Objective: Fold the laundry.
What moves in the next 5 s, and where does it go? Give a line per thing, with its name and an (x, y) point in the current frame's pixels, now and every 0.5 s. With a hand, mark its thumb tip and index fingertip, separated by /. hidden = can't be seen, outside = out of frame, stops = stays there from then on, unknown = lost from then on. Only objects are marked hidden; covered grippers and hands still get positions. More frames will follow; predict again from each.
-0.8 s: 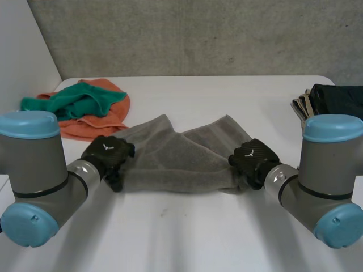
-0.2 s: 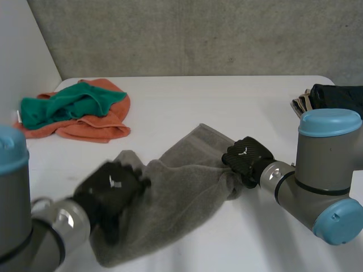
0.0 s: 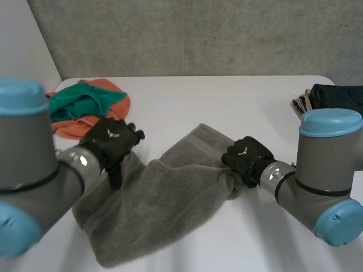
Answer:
grey towel: (157, 197) (157, 197) (166, 161) (173, 137) (173, 149) (177, 149) (179, 132) (183, 76) (187, 20) (190, 125) (192, 128)
left robot hand: (116, 187)/(142, 136) (142, 186)/(157, 168) (140, 176)/(151, 156) (132, 173)/(142, 144) (110, 190)/(126, 142) (104, 195)/(118, 164) (98, 156)/(102, 146) outside outside (103, 147)/(109, 135) (95, 168)/(103, 152)
right robot hand: (245, 182)/(225, 162) (247, 176)/(227, 154) (238, 167)/(216, 146) (235, 164)/(211, 139) (250, 182)/(226, 142) (260, 191)/(243, 158) (258, 158)/(250, 140) outside outside (264, 151)/(256, 139) (292, 155)/(285, 143)

